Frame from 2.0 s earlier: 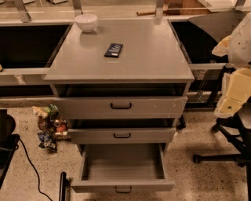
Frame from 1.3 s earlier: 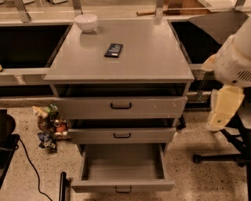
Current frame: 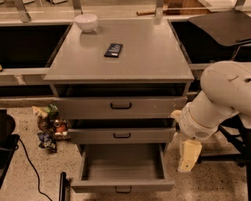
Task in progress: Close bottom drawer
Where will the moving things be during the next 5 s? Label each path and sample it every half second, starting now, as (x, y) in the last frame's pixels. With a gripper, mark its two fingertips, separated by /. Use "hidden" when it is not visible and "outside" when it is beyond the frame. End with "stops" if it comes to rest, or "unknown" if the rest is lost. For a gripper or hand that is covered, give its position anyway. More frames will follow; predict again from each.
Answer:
robot gripper with yellow fingers: (171, 116)/(182, 170) (156, 136)/(171, 188) (142, 154)/(158, 199) (138, 164)/(156, 199) (138, 168)/(154, 199) (141, 173)/(150, 198) (146, 182)/(146, 189) (143, 190)/(144, 193) (143, 195)/(144, 198) (144, 195)/(145, 198) (147, 191)/(147, 194)

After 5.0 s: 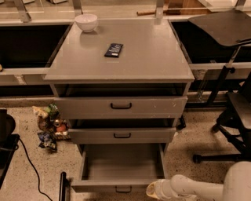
grey drawer with black handle: (123, 168) (123, 165) (123, 161) (123, 158) (123, 155) stops
robot gripper with yellow fingers: (147, 191)/(147, 194) (147, 184)/(148, 196) (148, 176)/(149, 198) (148, 171)/(149, 197) (148, 171)/(148, 189) (149, 171)/(148, 176) (151, 168)/(151, 170) (151, 168)/(151, 170) (150, 167)/(150, 169) (149, 166)/(150, 169) (150, 165)/(150, 167)

